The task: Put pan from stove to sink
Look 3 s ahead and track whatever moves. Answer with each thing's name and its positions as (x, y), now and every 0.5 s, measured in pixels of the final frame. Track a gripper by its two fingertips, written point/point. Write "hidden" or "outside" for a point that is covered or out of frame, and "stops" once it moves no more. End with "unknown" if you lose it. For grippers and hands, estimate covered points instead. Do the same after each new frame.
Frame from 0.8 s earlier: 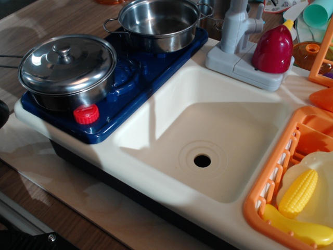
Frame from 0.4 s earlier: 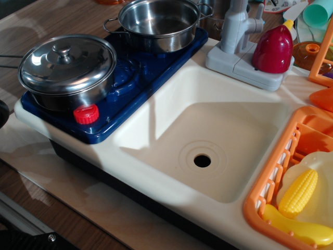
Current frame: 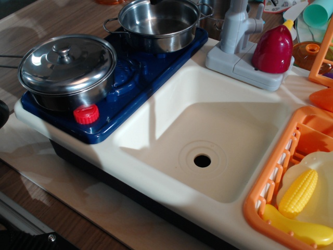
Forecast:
open two-handled steel pan: (159, 24) (159, 24) (159, 24) (159, 23) (149, 18) (142, 9) (151, 1)
black robot gripper: (155, 4)/(162, 0) (155, 22)/(160, 14) (155, 40)/(158, 27) (154, 53)/(154, 39) (152, 49)/(151, 41) (162, 31)/(159, 24) (179, 17)/(175, 11)

